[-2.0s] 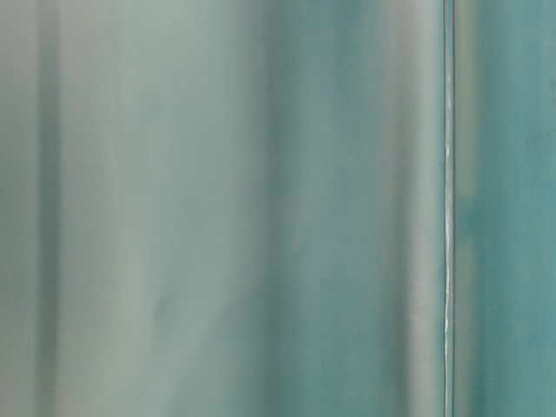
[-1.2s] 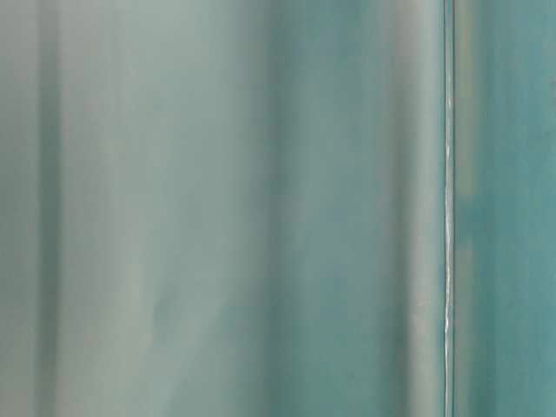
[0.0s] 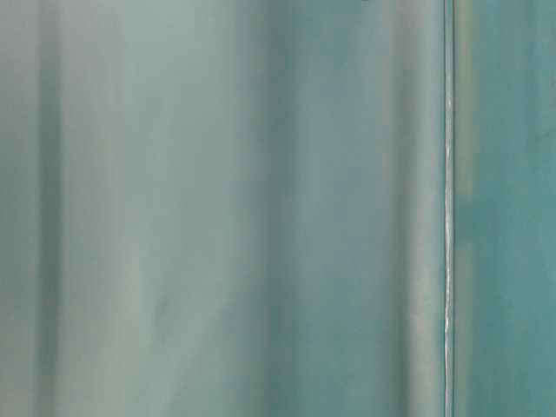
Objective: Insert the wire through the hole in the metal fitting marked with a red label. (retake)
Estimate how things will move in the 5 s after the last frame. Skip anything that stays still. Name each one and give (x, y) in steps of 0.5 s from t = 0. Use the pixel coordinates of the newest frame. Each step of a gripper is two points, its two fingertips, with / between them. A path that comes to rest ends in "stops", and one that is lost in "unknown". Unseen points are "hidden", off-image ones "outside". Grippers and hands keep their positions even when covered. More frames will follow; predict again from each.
thin white wire: hidden hidden hidden hidden hidden hidden hidden hidden hidden (526, 106) (458, 91)
right gripper: outside (454, 28)/(481, 0) (516, 64)/(553, 40) (538, 83)/(554, 57) (554, 100)/(554, 75) (554, 115)/(554, 91) (554, 118)/(554, 94) (554, 113)/(554, 104) (548, 115)/(550, 110) (529, 123)/(534, 117) (458, 106)/(464, 100)

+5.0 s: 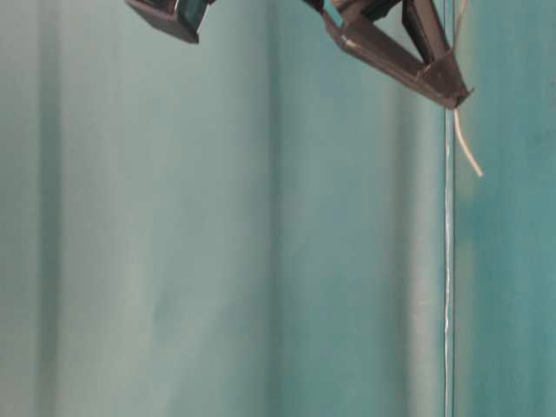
thin white wire: (456, 90) (477, 76) hidden hidden hidden hidden hidden hidden hidden hidden hidden
right gripper: (456, 105)/(462, 99) (476, 74)/(482, 68) outside outside outside outside outside outside outside outside outside

